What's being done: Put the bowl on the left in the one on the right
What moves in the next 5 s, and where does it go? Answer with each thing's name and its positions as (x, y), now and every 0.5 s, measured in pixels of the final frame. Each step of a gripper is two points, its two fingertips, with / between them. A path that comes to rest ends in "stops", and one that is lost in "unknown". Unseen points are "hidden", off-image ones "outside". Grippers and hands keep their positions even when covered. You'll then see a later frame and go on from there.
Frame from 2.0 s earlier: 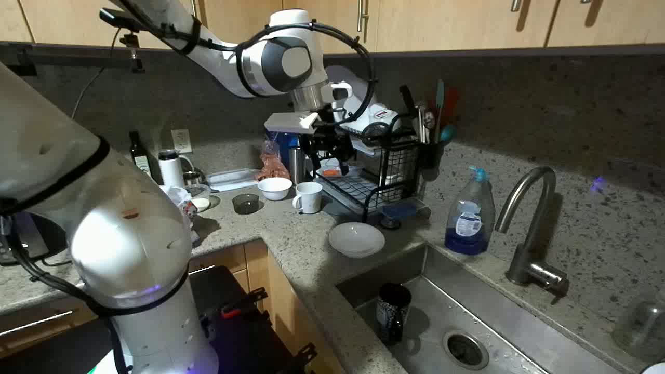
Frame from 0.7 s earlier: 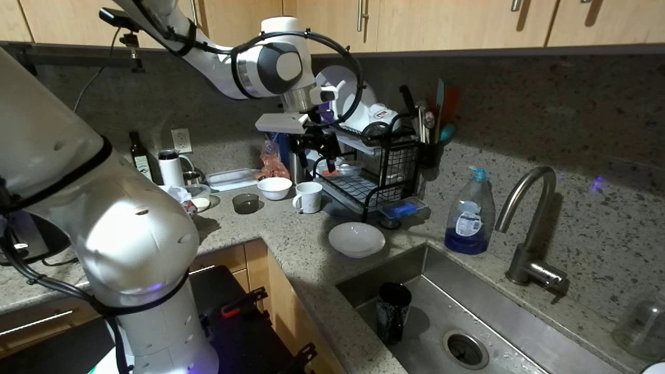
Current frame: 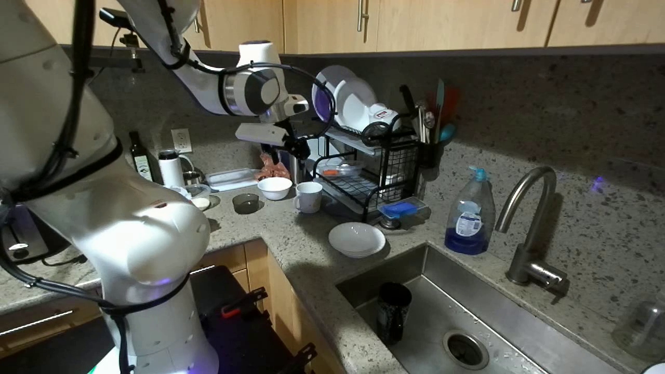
gripper: (303, 167)/(279, 163) (292, 171)/(268, 167) (292, 171)/(268, 167) (284, 169)/(261, 163) (270, 168)/(248, 162) (274, 168)/(255, 161) (281, 174)/(264, 166) (288, 180)/(272, 173) (291, 185)/(276, 179) (294, 191)/(280, 185) (291, 194)/(284, 190)

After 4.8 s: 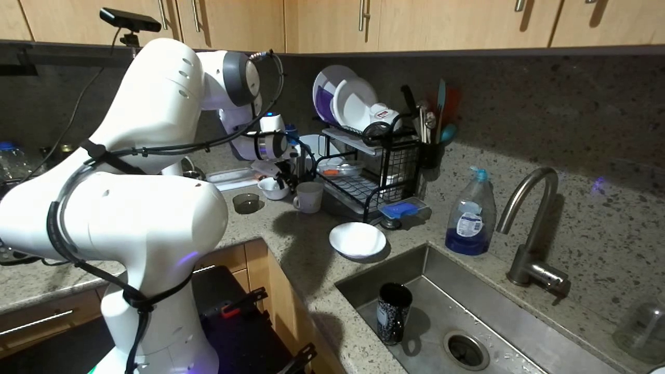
small white bowl: (274, 188) (275, 187) (276, 186) (277, 186) (275, 182) (272, 175) (271, 167) (275, 161) (286, 161) (297, 162) (310, 168)
gripper: (293, 193)/(283, 188) (288, 192)/(286, 191) (288, 190)/(287, 190) (290, 190)/(288, 189) (287, 186)/(285, 185) (285, 181)/(283, 180) (285, 172)/(283, 171) (291, 166)/(289, 165) (301, 166)/(300, 165) (312, 170)/(310, 168) (322, 177)/(321, 175)

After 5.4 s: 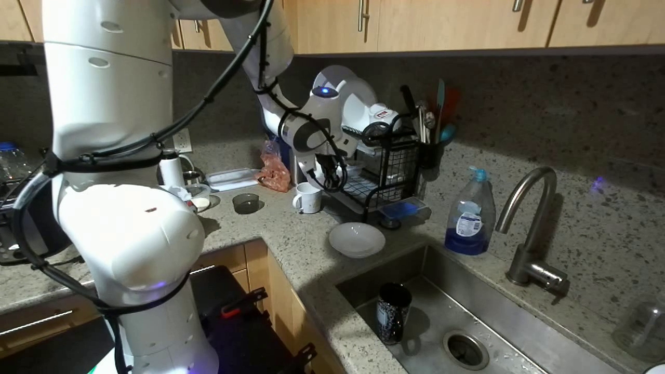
small white bowl: (321, 175) (329, 184) (337, 194) (345, 203) (353, 212) (360, 221) (362, 230) (357, 231) (354, 233) stops
gripper: (331, 187)/(330, 185) (341, 199)/(340, 197) (344, 211)/(343, 208) (347, 220)/(346, 218) (353, 229)/(352, 227) (363, 236)/(363, 233) (364, 245)/(364, 242) (359, 245)/(359, 242) (356, 247)/(356, 245) (358, 251)/(358, 248) (362, 252)/(361, 246)

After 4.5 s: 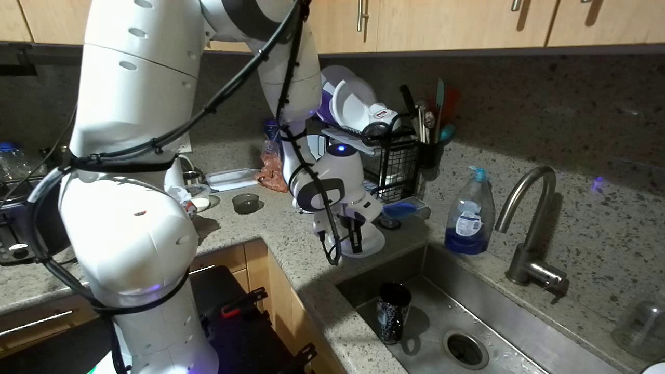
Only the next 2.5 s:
gripper: (359, 251)/(358, 248) (363, 252)/(362, 246) (366, 255)/(363, 236) (359, 247)/(354, 226) (344, 230)/(336, 210) (341, 227)/(332, 208)

